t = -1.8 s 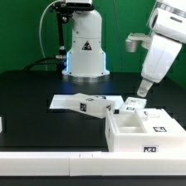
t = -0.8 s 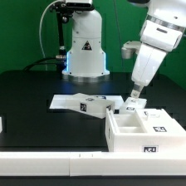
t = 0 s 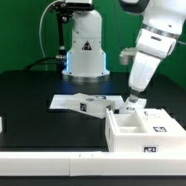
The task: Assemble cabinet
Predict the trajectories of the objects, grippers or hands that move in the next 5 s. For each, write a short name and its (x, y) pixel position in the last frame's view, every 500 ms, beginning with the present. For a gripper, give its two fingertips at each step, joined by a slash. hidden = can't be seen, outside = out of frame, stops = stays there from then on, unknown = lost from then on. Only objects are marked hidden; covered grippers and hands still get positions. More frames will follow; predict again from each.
white cabinet door panel: (133, 106) (133, 106) (133, 106) (134, 105) (138, 102) (141, 100) (143, 98) (145, 95) (147, 94) (146, 93) (144, 91)
gripper: (135, 101)/(140, 91) (135, 105)/(140, 95) (133, 110)/(138, 100) (135, 106)/(136, 105) (143, 98)/(145, 97) (145, 97)/(146, 96) (146, 94)/(148, 94) (145, 91)/(148, 91) (148, 90)/(150, 91) (147, 89)/(149, 90) (144, 86)/(145, 87)

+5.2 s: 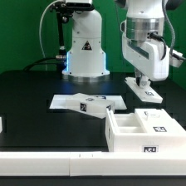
white cabinet door panel: (143, 90) (148, 92) (160, 93) (155, 93) (145, 93) (136, 92) (134, 75) (134, 61) (136, 61) (138, 65) (135, 65)
gripper: (141, 85)/(142, 86) (143, 88)/(143, 88) (159, 88)/(160, 88) (149, 87)/(151, 87) (148, 85)/(150, 86) (132, 87)/(133, 87) (129, 65)/(130, 65) (128, 58)/(129, 57) (131, 58)/(132, 57) (133, 61)/(134, 60) (129, 60)/(130, 59)

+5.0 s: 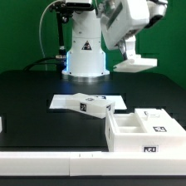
white cabinet door panel: (135, 65) (131, 54) (129, 59) (125, 59) (124, 61) (124, 65) (120, 79) (113, 86) (114, 89) (114, 91) (115, 93)
gripper: (129, 60)/(130, 59) (125, 51)/(125, 50) (122, 55)/(123, 55) (119, 54)/(119, 53) (117, 56)/(117, 55) (118, 62)/(118, 61) (115, 74)/(115, 74) (109, 82)/(109, 82) (110, 83)/(110, 83) (113, 84)/(114, 84) (109, 88)/(110, 89)

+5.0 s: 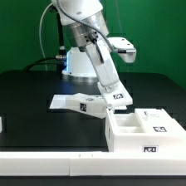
white cabinet door panel: (115, 93) (115, 96) (116, 98) (119, 101) (118, 102) (120, 107) (123, 112) (125, 115) (129, 119) (132, 121) (133, 121)
white cabinet body: (145, 132) (145, 132) (144, 131) (145, 131) (145, 131) (144, 130) (145, 131) (145, 131) (147, 131) (149, 132) (150, 132)
gripper: (109, 88)/(110, 89) (110, 91)/(110, 92) (110, 93)/(111, 94) (113, 96)/(114, 97) (112, 96)/(113, 97) (116, 102)/(116, 103) (118, 107)/(118, 108) (119, 110)/(120, 111) (126, 117)/(126, 118) (129, 117)/(130, 119) (128, 115)/(131, 121)

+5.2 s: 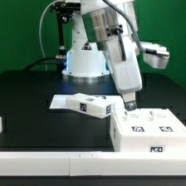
gripper: (127, 103)/(131, 111) (125, 99)/(131, 112) (126, 94)/(145, 104) (118, 96)/(152, 100) (113, 98)/(155, 96) (119, 99)/(160, 97) (120, 98)/(161, 97) (120, 102)/(159, 102) (119, 102)/(157, 103) (116, 105)/(154, 107) (114, 117)/(151, 119)

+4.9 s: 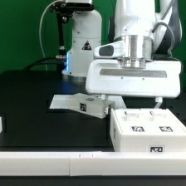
white cabinet door panel: (133, 121) (133, 121) (133, 121) (132, 118) (131, 110) (125, 107) (123, 105) (122, 104) (118, 103) (118, 105) (123, 110)
white cabinet body: (150, 132) (150, 132) (150, 132) (148, 129) (147, 122) (139, 119) (138, 116) (137, 113) (133, 109) (132, 109) (138, 112)
gripper: (112, 116)/(149, 118) (120, 122)/(158, 124) (129, 123)/(148, 124) (133, 123)/(143, 124) (136, 102)/(147, 102) (138, 97)/(149, 97) (137, 92)/(148, 93) (129, 83)/(140, 83) (120, 70)/(131, 69) (125, 70)/(136, 71) (130, 72)/(142, 72)

